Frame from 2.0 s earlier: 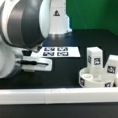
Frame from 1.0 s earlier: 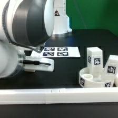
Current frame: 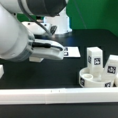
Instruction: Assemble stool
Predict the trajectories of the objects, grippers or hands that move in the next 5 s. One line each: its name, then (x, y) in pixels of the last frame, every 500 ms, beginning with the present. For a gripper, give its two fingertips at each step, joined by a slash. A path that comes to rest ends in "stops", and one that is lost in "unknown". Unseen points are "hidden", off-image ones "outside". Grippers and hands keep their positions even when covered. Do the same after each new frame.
white stool leg: (37, 51) (46, 50) (56, 50) (64, 51) (71, 53) (83, 54) (88, 55) (89, 58) (88, 61) (86, 63) (85, 62)
white stool leg: (111, 68) (111, 68) (111, 68) (111, 68) (111, 68) (111, 68) (111, 68) (111, 68) (110, 69) (109, 69) (108, 68)
gripper: (30, 54)/(40, 55) (42, 49)/(53, 49) (43, 50)/(55, 50) (56, 43)/(69, 43) (70, 42)/(83, 41) (77, 44)/(90, 43) (84, 45)/(97, 45) (83, 49)/(95, 49) (83, 51)/(95, 51) (80, 53)/(92, 54) (75, 54)/(98, 54)

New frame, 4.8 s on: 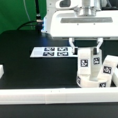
white stool leg: (84, 62) (86, 62) (86, 62) (86, 62) (86, 62) (86, 62) (84, 63) (84, 63) (87, 63) (89, 63) (90, 64)
round white stool seat: (94, 79) (94, 79) (94, 79) (94, 79) (94, 79) (94, 79) (93, 79) (93, 79) (95, 80) (97, 80) (98, 80)
white stool leg: (95, 60) (95, 60) (95, 60) (95, 60) (95, 60) (95, 60) (93, 60) (94, 60) (96, 60) (98, 61) (98, 61)
white stool leg: (108, 68) (108, 68) (108, 68) (108, 68) (108, 68) (108, 68) (107, 69) (107, 69) (109, 69) (111, 69) (111, 69)
gripper: (78, 54)/(94, 54) (76, 49)/(100, 48) (78, 45)/(103, 44) (77, 48)/(102, 47) (75, 48)/(99, 46) (72, 55)/(96, 56) (76, 56)/(92, 57) (77, 57)/(90, 57) (78, 57)/(90, 58) (84, 56)/(92, 58) (89, 55)/(91, 58)

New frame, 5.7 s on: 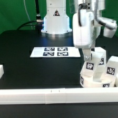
gripper: (91, 56)/(89, 59) (91, 50)/(96, 55) (85, 53)/(104, 55) (84, 53)/(107, 54) (82, 54)/(107, 53) (85, 54)/(109, 53) (83, 54)/(107, 52) (83, 55)/(104, 52) (81, 58)/(98, 53) (84, 59)/(94, 53) (85, 58)/(93, 53)

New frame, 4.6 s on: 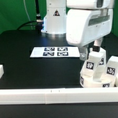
white stool leg: (91, 65) (91, 65) (90, 66) (90, 66) (90, 66) (89, 66) (89, 66) (89, 66) (88, 66) (87, 66) (86, 66)
white stool leg: (98, 61) (97, 61) (97, 61) (97, 61) (97, 60) (97, 61) stops
gripper: (86, 58)/(95, 52) (85, 58)/(93, 53) (86, 57)/(92, 54) (85, 57)/(93, 55) (84, 55)/(96, 55) (84, 55)/(96, 56) (87, 55)/(97, 57) (89, 55)/(96, 57) (90, 54)/(90, 57) (91, 54)/(89, 57) (93, 45)/(96, 48)

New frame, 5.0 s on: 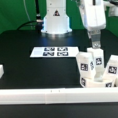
gripper: (93, 45)/(96, 48) (88, 46)/(106, 48) (85, 49)/(108, 49) (79, 52)/(104, 50) (77, 53)/(100, 50) (77, 57)/(95, 53) (77, 58)/(89, 53) (82, 60)/(94, 55) (82, 61)/(95, 56) (84, 60)/(90, 57) (82, 60)/(92, 57)

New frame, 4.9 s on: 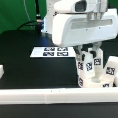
white stool leg: (85, 66) (86, 66) (88, 66) (89, 66) (90, 66) (91, 67) stops
round white stool seat: (96, 80) (97, 80) (98, 81) (99, 82) stops
white stool leg: (96, 61) (98, 61) (101, 62) (103, 63) (102, 63) (103, 63) (104, 63) stops
white stool leg: (110, 70) (110, 70) (110, 72) (111, 72) (111, 72) (110, 72) (110, 73) stops
gripper: (83, 60)/(91, 57) (81, 59)/(92, 58) (82, 58)/(95, 59) (85, 57)/(95, 59) (86, 57)/(94, 60) (89, 57)/(91, 60) (92, 57)/(90, 60) (94, 52)/(95, 57) (90, 51)/(101, 55) (90, 53)/(112, 54) (85, 55)/(110, 53)

